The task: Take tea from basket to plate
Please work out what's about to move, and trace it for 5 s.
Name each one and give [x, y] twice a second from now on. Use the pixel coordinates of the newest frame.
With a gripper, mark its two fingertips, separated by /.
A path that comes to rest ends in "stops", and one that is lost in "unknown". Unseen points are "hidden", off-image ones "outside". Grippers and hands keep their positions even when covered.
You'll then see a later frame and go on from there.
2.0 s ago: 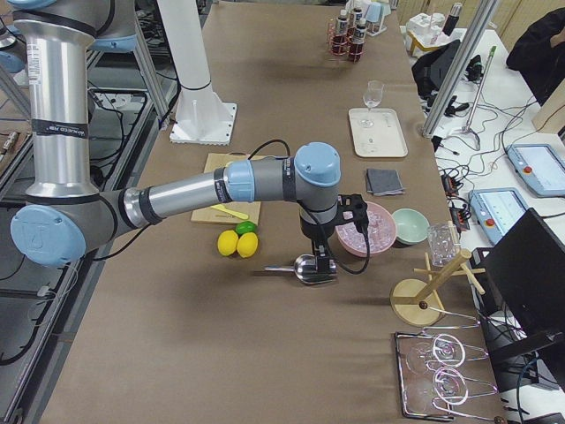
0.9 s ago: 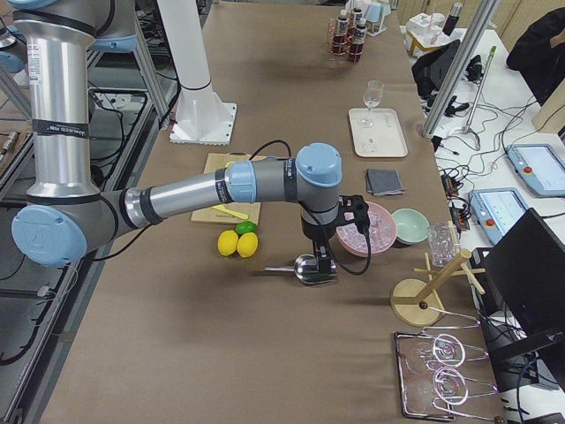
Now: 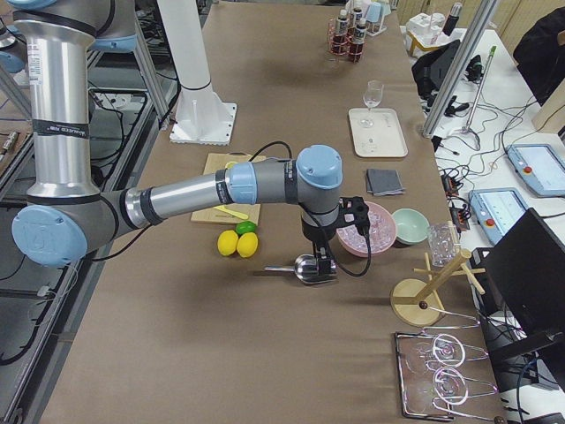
robot's left gripper: outside outside outside outside outside outside outside outside [351, 1]/[347, 1] outside outside
robot's right gripper: [317, 241]/[322, 271] [317, 242]/[322, 272] [317, 242]/[322, 273] [322, 238]/[328, 268] [325, 238]/[331, 268] [320, 242]/[325, 273] [318, 243]/[324, 274] [322, 243]/[328, 274] [314, 252]/[318, 283] [310, 255]/[314, 286] [308, 256]/[311, 288]

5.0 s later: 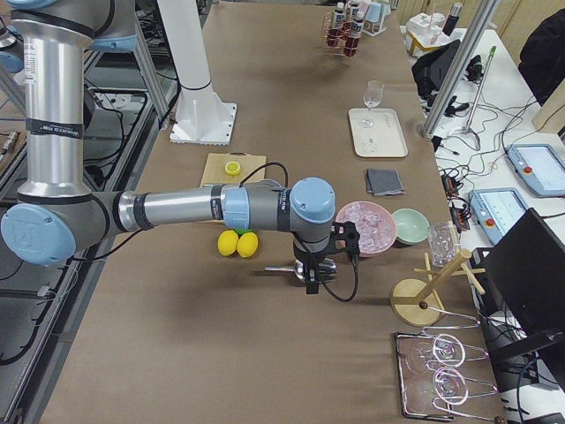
tea bottle with white cap: [353, 35] [351, 38] [350, 41] [347, 45] [343, 52] [338, 62] [331, 76] [324, 90] [319, 102] [316, 109] [313, 113]
copper wire basket: [341, 33] [339, 35] [338, 37] [336, 41] [333, 47] [327, 57] [319, 71] [310, 86] [305, 97] [302, 103] [300, 108]
tea bottle with white cap: [335, 26] [334, 28] [332, 30] [330, 34] [327, 39] [322, 48] [312, 63] [303, 77] [298, 89] [294, 96] [292, 100]
tea bottle with white cap: [350, 22] [350, 23] [350, 25] [349, 27] [348, 33] [343, 42] [333, 55] [323, 68] [318, 79] [314, 85] [312, 88]
robot's left gripper: outside outside outside outside/[342, 0] [344, 7]/[339, 8] [341, 13]/[336, 13] [337, 23]/[331, 23] [326, 38]/[321, 39] [317, 49]/[312, 50] [306, 62]/[301, 63] [306, 64]/[301, 65]
robot's right gripper: [308, 256]/[311, 288] [307, 257]/[310, 289] [304, 258]/[307, 289] [304, 245]/[310, 276] [305, 221]/[312, 251] [305, 205]/[316, 234] [308, 191]/[321, 218] [309, 190]/[323, 216] [308, 191]/[322, 216] [309, 188]/[325, 212] [316, 189]/[334, 210]

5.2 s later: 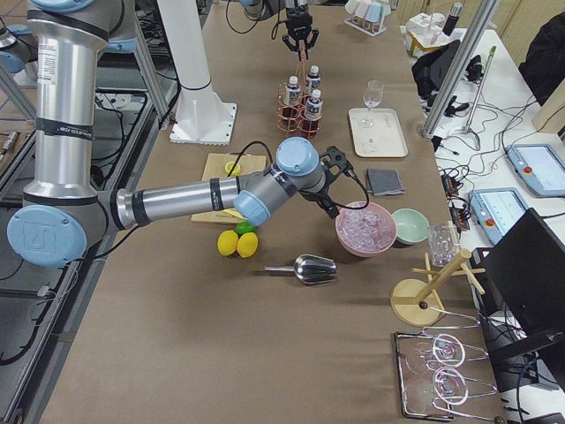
robot's right gripper: [324, 180]/[343, 200] [338, 155]/[357, 173] [336, 142]/[355, 154] [331, 121]/[348, 133] [325, 105]/[340, 121] [315, 99]/[328, 116] [312, 97]/[326, 113] [311, 95]/[325, 109] [309, 89]/[323, 103] [310, 91]/[324, 104] [311, 94]/[323, 105]

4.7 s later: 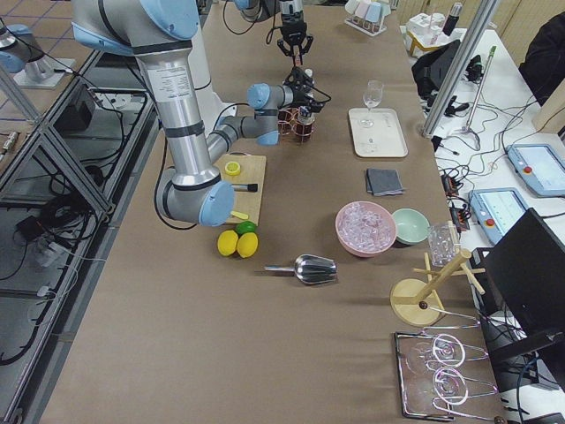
tea bottle with white cap: [305, 119] [305, 116] [304, 111] [303, 107] [302, 102] [301, 98] [307, 99] [328, 106] [354, 108] [379, 110] [381, 115]
copper wire basket: [293, 114] [293, 114] [293, 114] [292, 115] [291, 115] [294, 115] [298, 113] [306, 104] [317, 91] [327, 77] [330, 60]
tea bottle with white cap: [284, 108] [284, 108] [284, 108] [284, 107] [283, 107] [285, 106] [289, 104] [299, 96] [310, 84] [320, 72] [323, 54]
tea bottle with white cap: [306, 94] [306, 94] [306, 94] [306, 94] [305, 94] [306, 94] [309, 93] [316, 86] [327, 74] [338, 62] [340, 46]
robot's left gripper: [300, 69]/[295, 70] [300, 69]/[295, 69] [300, 69]/[295, 69] [300, 69]/[295, 69] [300, 68]/[295, 69] [301, 68]/[296, 69] [305, 65]/[300, 66] [310, 61]/[305, 62] [320, 50]/[315, 51] [337, 29]/[332, 30] [347, 5]/[342, 6]
robot's right gripper: [310, 92]/[324, 105] [312, 95]/[321, 104] [311, 96]/[319, 104] [312, 96]/[317, 101] [308, 84]/[313, 89] [303, 74]/[309, 79] [311, 71]/[317, 76] [335, 81]/[341, 86] [362, 86]/[368, 92] [395, 82]/[401, 87] [390, 87]/[396, 91]

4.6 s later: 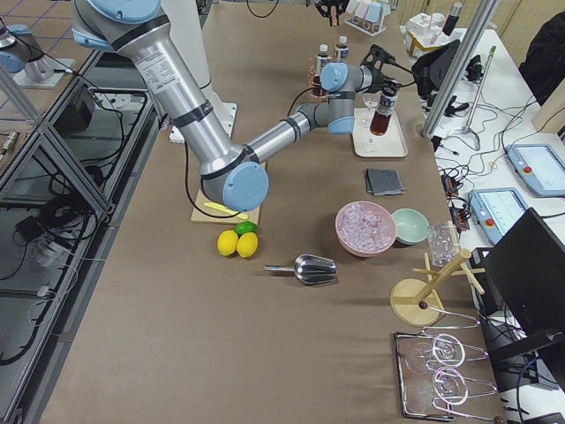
tea bottle with white cap: [383, 110] [381, 116] [379, 122] [378, 126] stops
copper wire basket: [328, 75] [330, 58] [332, 40] [334, 29] [336, 30] [338, 31] [340, 33] stops
tea bottle with white cap: [321, 70] [323, 52] [325, 34] [327, 22] [329, 24] [332, 26] [334, 27] stops
tea bottle with white cap: [340, 60] [340, 44] [341, 28] [342, 17] [344, 19] [347, 21] [349, 23] stops
robot's left gripper: [340, 26]/[334, 27] [347, 1]/[343, 3] outside outside outside outside outside stops
robot's right gripper: [398, 82]/[404, 87] [389, 88]/[394, 93] [387, 96]/[391, 100] [387, 101]/[392, 105] [386, 103]/[391, 107] [382, 98]/[392, 108] [376, 88]/[390, 100] [350, 93]/[363, 109] [336, 134]/[342, 155] [317, 206]/[315, 232] [294, 260]/[287, 289]

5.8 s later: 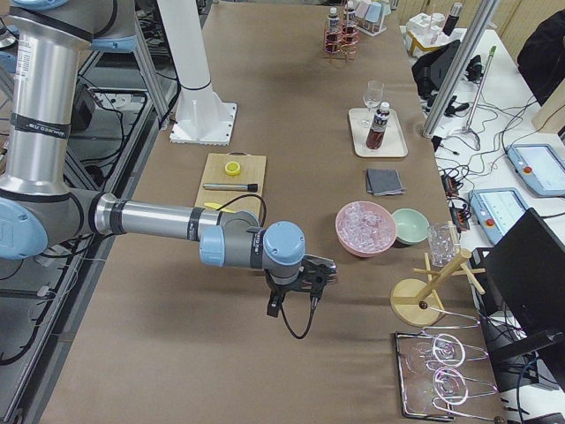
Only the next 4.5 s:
robot's right gripper: [285, 278]/[277, 308] [286, 263]/[275, 293] [286, 265]/[275, 294] [287, 264]/[275, 294] [288, 264]/[277, 294] [289, 264]/[277, 294] [292, 262]/[280, 292] [297, 258]/[287, 289] [299, 258]/[289, 288] [303, 257]/[294, 288]

